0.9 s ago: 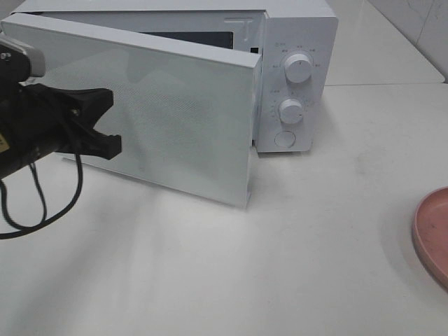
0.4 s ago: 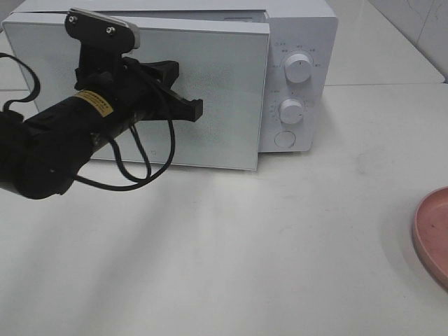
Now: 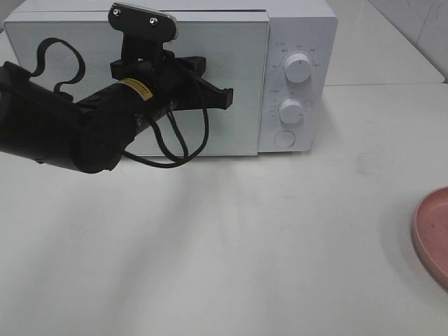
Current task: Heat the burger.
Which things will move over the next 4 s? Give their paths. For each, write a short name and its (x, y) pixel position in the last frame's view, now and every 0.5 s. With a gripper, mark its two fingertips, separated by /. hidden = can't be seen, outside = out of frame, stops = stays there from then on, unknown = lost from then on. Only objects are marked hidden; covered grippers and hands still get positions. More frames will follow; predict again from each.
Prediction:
black robot gripper: (205, 64)/(232, 97) (222, 81)/(249, 108) (223, 144)/(239, 161) (209, 239)/(202, 255) (106, 203)/(92, 218) outside outside outside outside

